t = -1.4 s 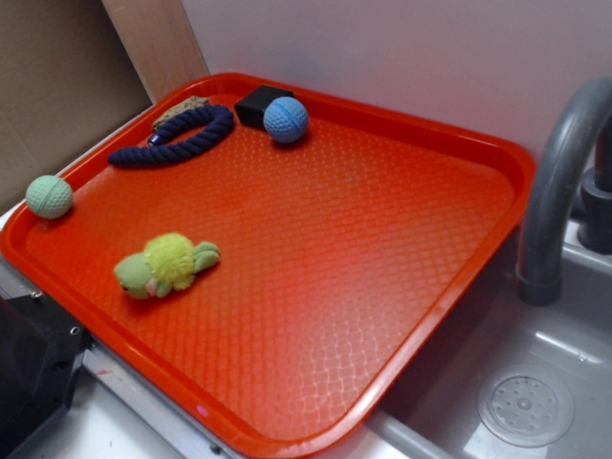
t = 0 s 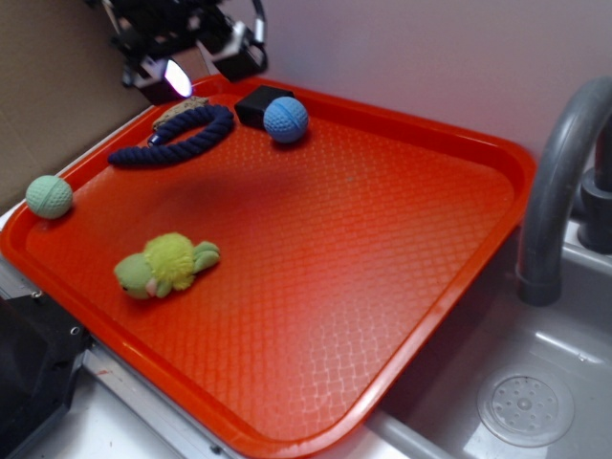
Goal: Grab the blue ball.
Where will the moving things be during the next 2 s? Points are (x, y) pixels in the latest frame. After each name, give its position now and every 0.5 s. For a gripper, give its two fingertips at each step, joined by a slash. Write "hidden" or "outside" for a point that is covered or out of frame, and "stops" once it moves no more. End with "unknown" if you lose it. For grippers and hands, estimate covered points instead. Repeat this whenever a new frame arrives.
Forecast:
blue ball: (286, 120) (288, 119) (298, 118) (286, 108) (211, 64)
robot's right gripper: (230, 118)/(289, 106) (281, 154)/(339, 143) (313, 160)/(366, 148) (326, 158)/(365, 149) (265, 99)/(304, 103)

